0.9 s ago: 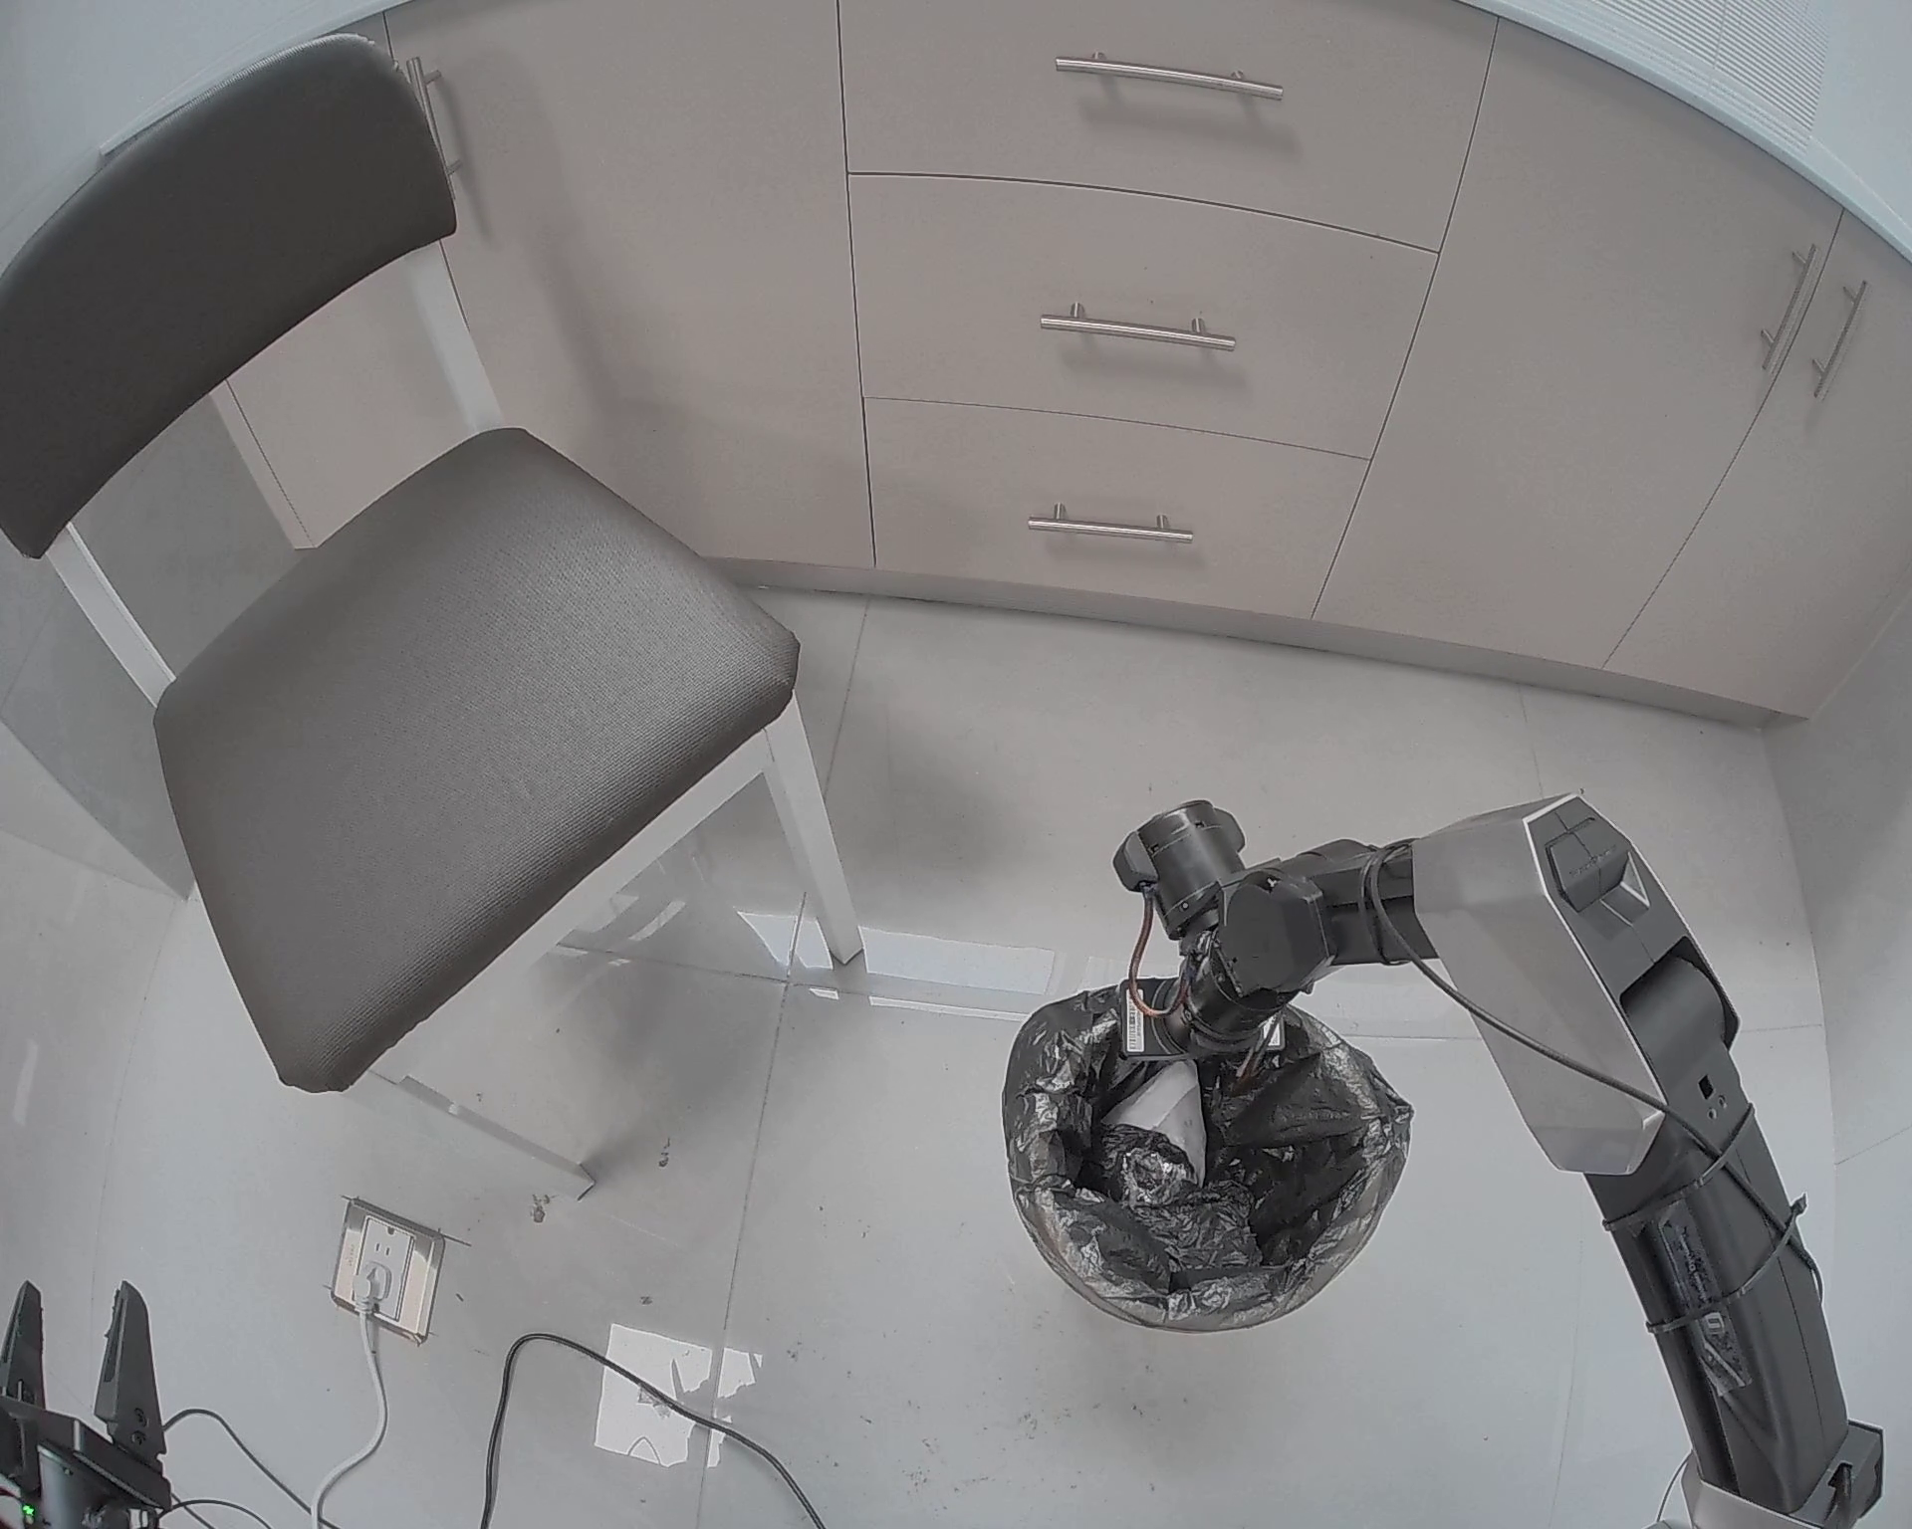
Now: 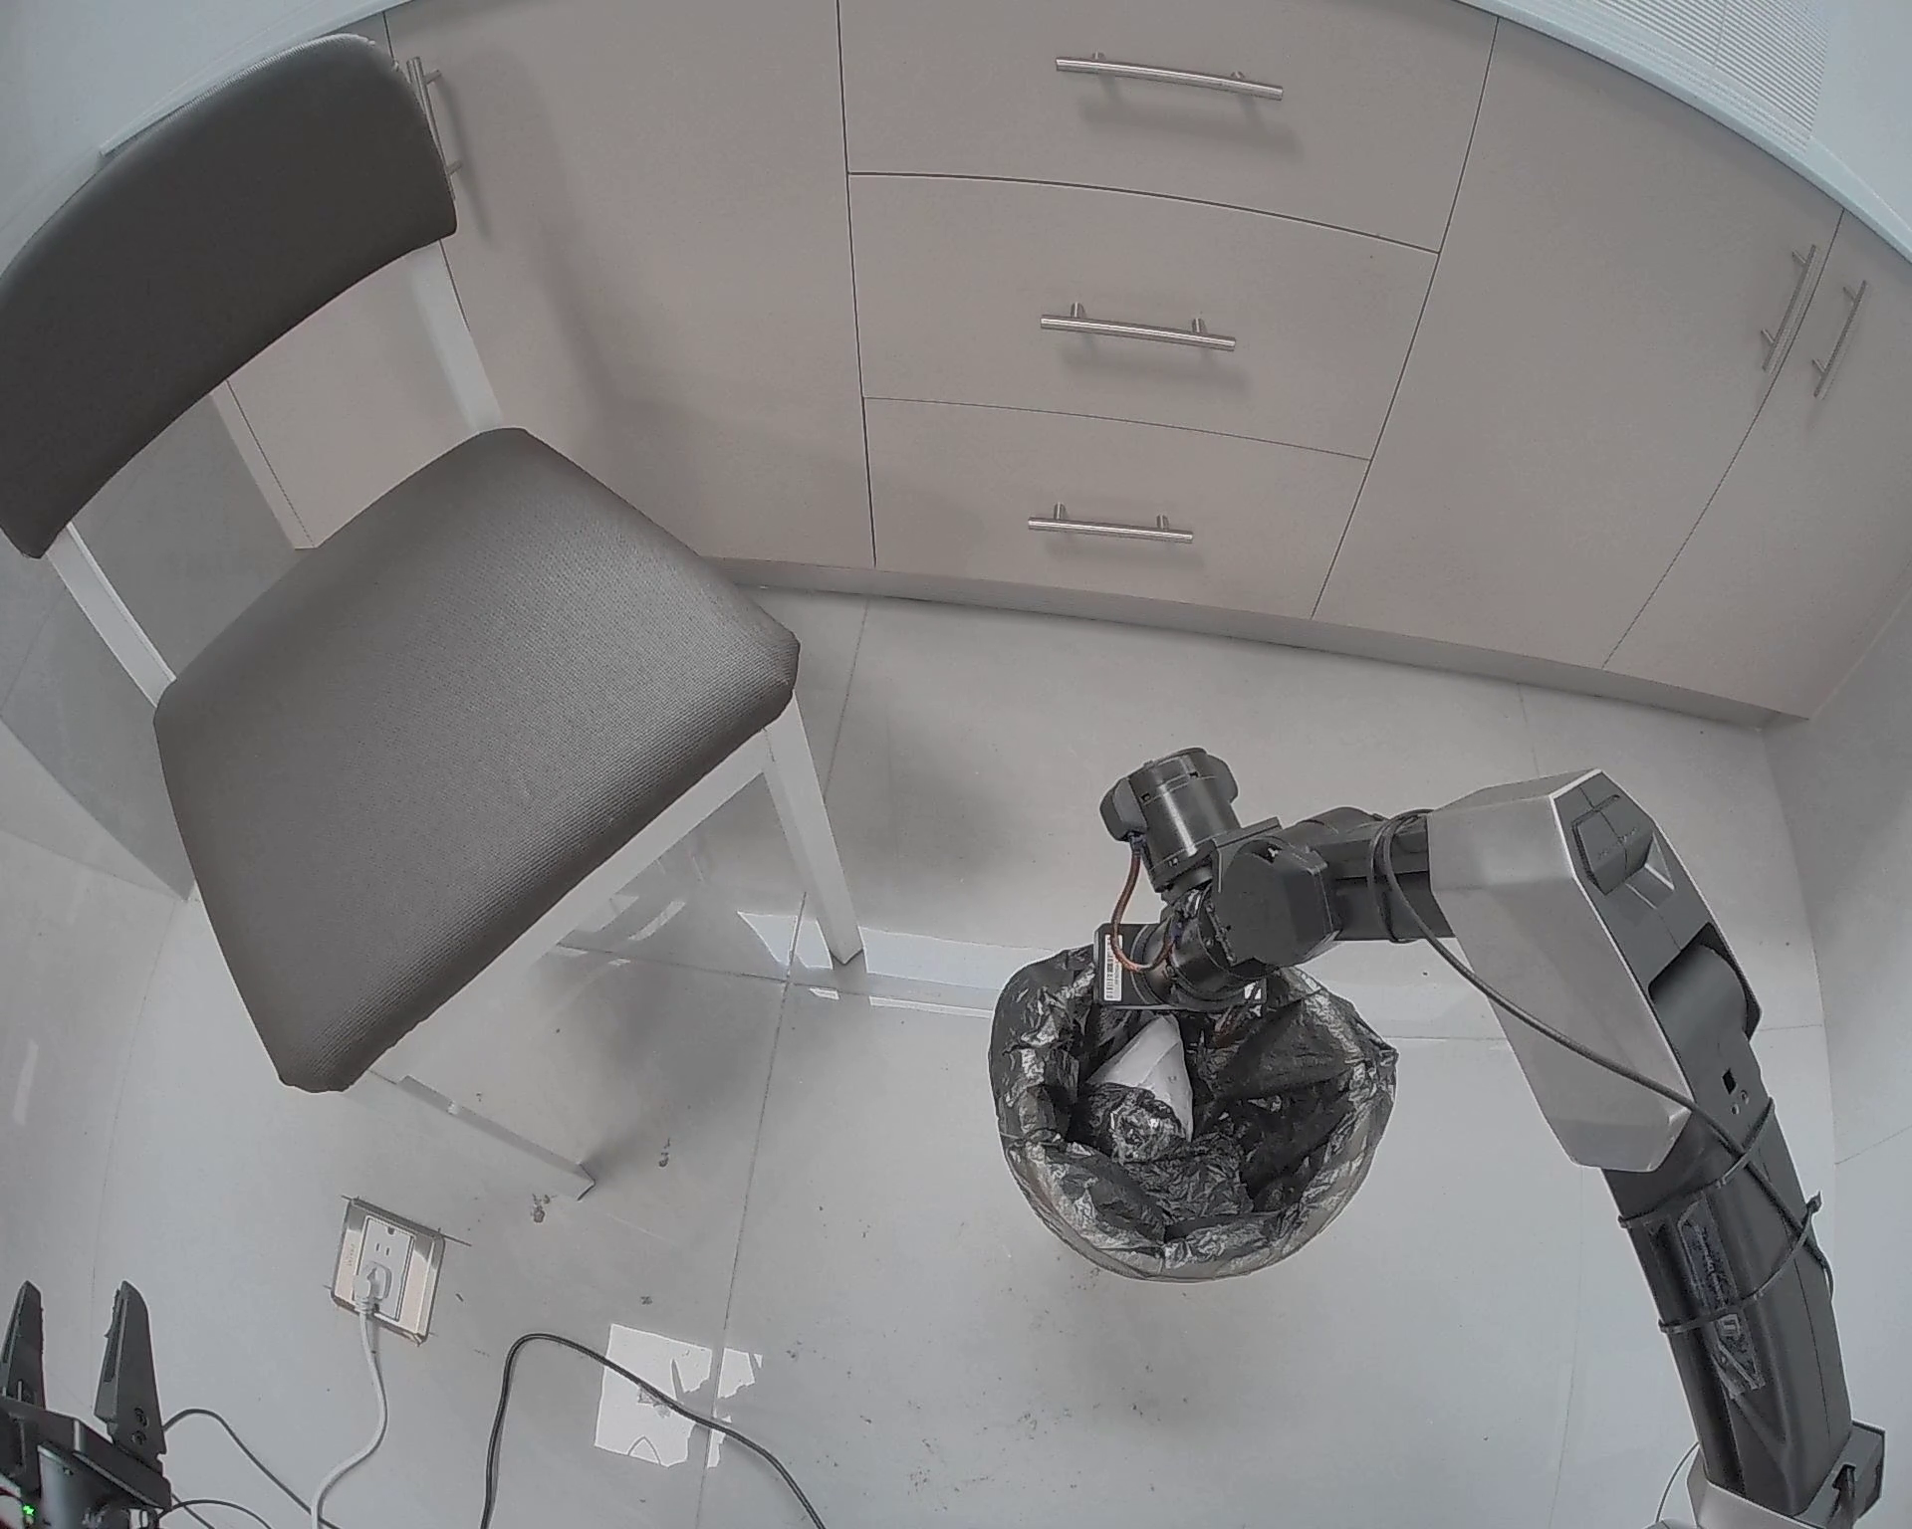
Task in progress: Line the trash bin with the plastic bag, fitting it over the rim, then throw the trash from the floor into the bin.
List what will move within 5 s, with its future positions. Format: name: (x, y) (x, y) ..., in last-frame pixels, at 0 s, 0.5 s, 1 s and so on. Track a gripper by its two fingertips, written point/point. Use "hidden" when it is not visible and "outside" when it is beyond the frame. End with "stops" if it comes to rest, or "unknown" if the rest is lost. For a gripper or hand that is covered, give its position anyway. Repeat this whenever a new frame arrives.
round trash bin: (1189, 1114) (1189, 1114) (1207, 1150) (1225, 1186) (1243, 1221) (1240, 1218) (1240, 1212) (1232, 1175) stops
black plastic bag: (1189, 1108) (1189, 1108) (1207, 1146) (1225, 1184) (1243, 1221) (1240, 1218) (1240, 1212) (1234, 1170) stops
robot's right gripper: (1145, 991)/(1151, 991) (1129, 1028)/(1135, 1028) (1163, 1069)/(1168, 1068) (1214, 1237)/(1219, 1236) (1263, 1361)/(1268, 1359) (1255, 1356)/(1260, 1355) (1251, 1343)/(1256, 1341) (1259, 1289)/(1264, 1288) (1268, 1235)/(1273, 1234) (1283, 1177)/(1288, 1176) (1436, 997)/(1442, 995)

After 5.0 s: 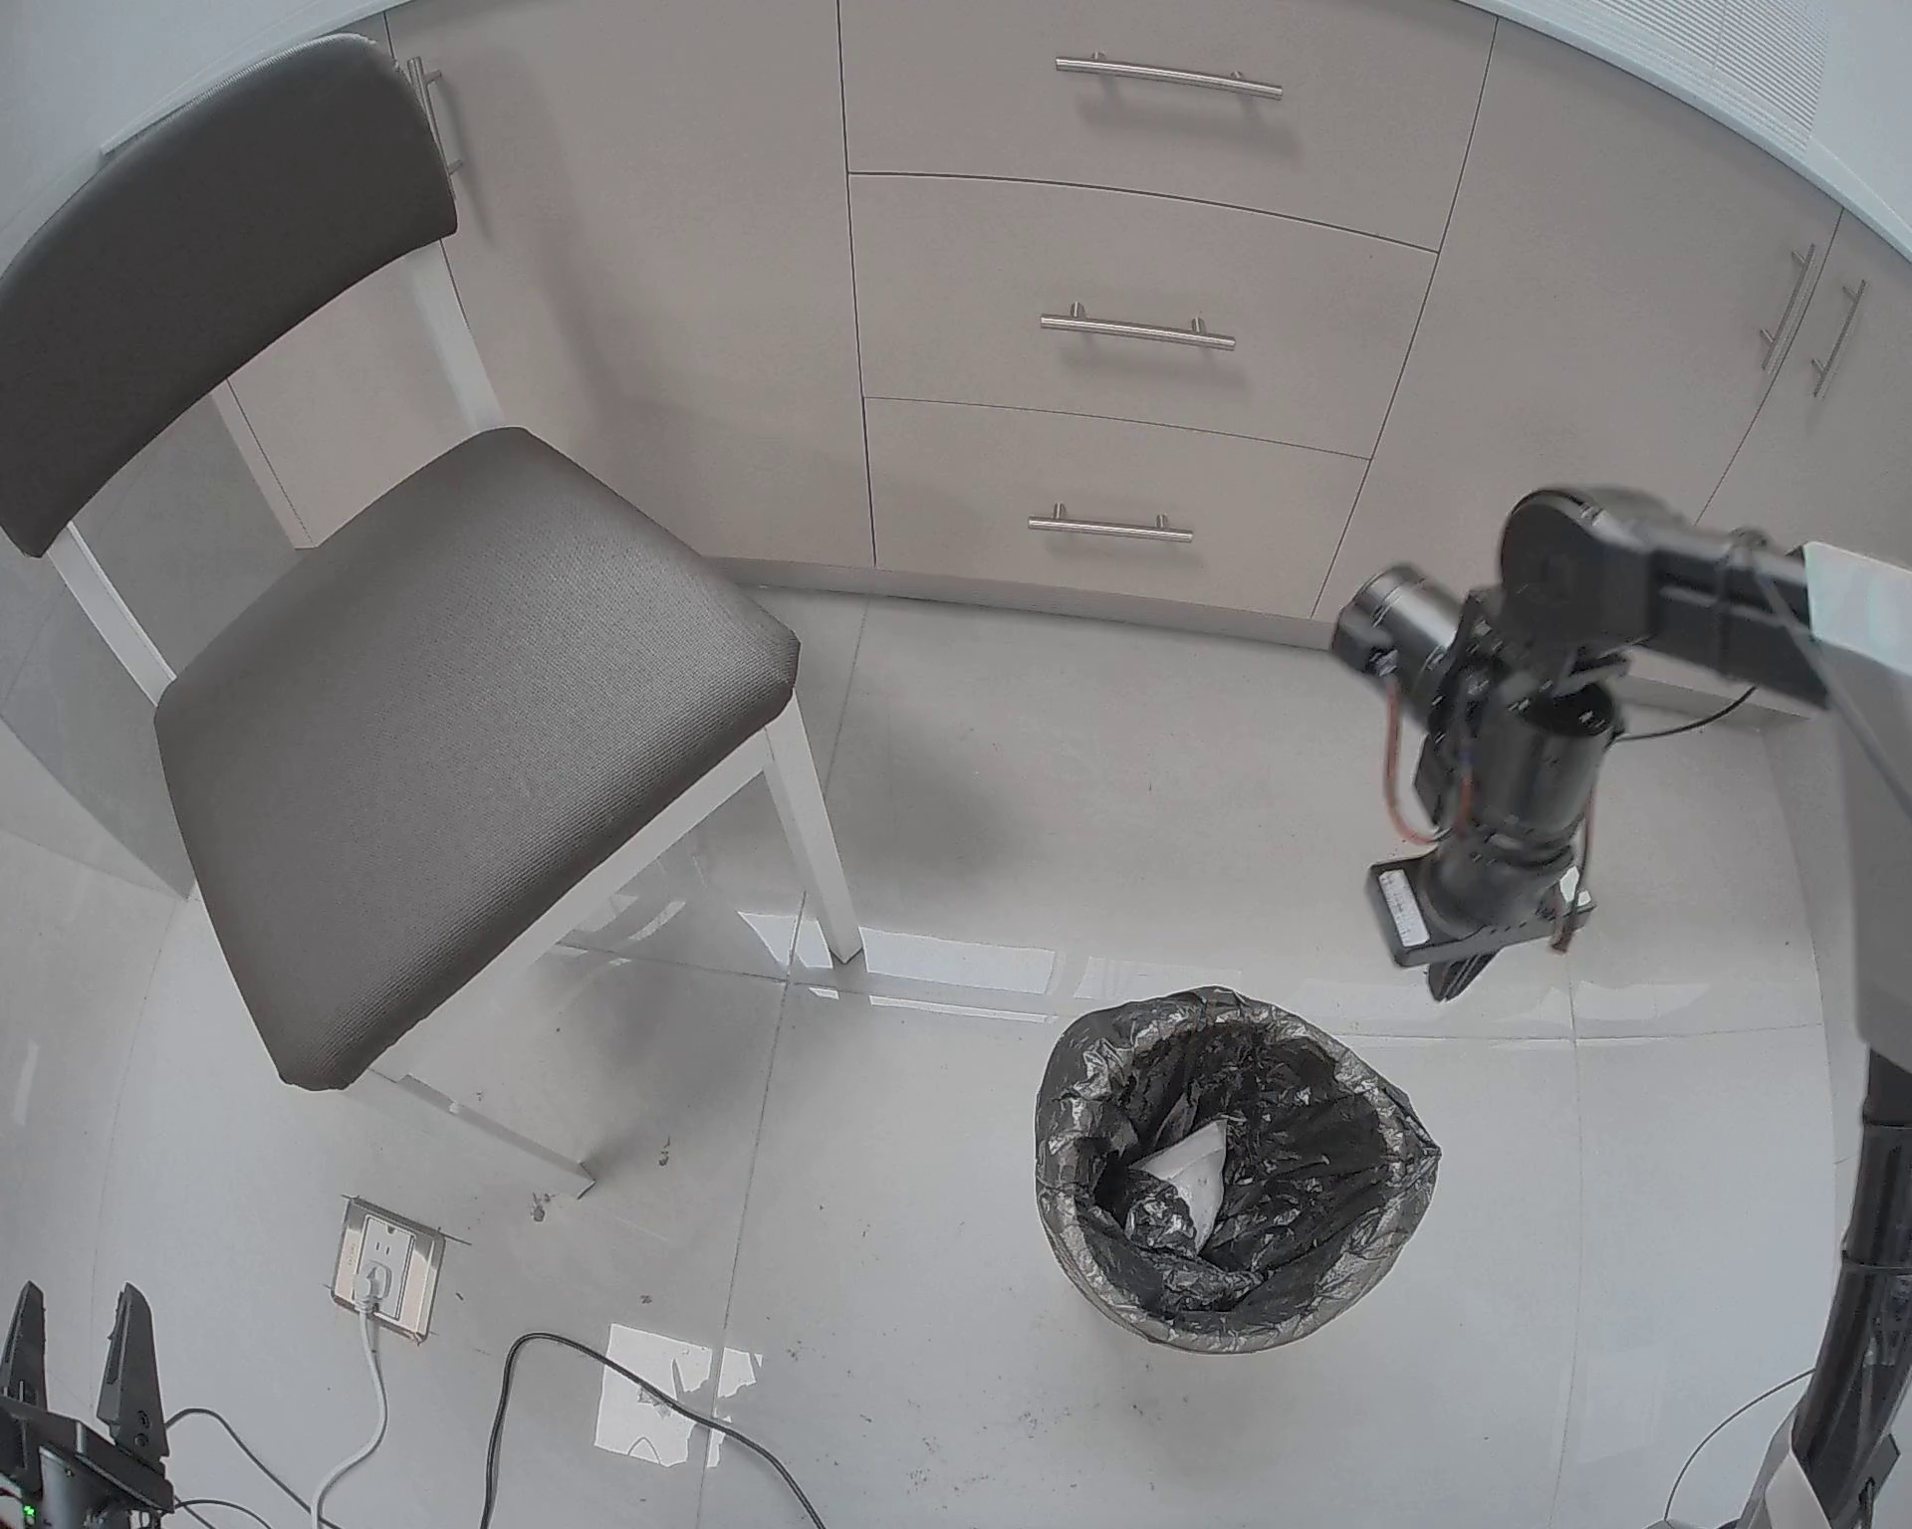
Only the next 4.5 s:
robot's left gripper: (44, 1293)/(138, 1294) (80, 1286)/(208, 1342) stops
robot's right gripper: (1436, 997)/(1442, 995) (1853, 839)/(1858, 837) outside outside outside outside (1910, 1207)/outside (1841, 1259)/(1845, 1256) stops

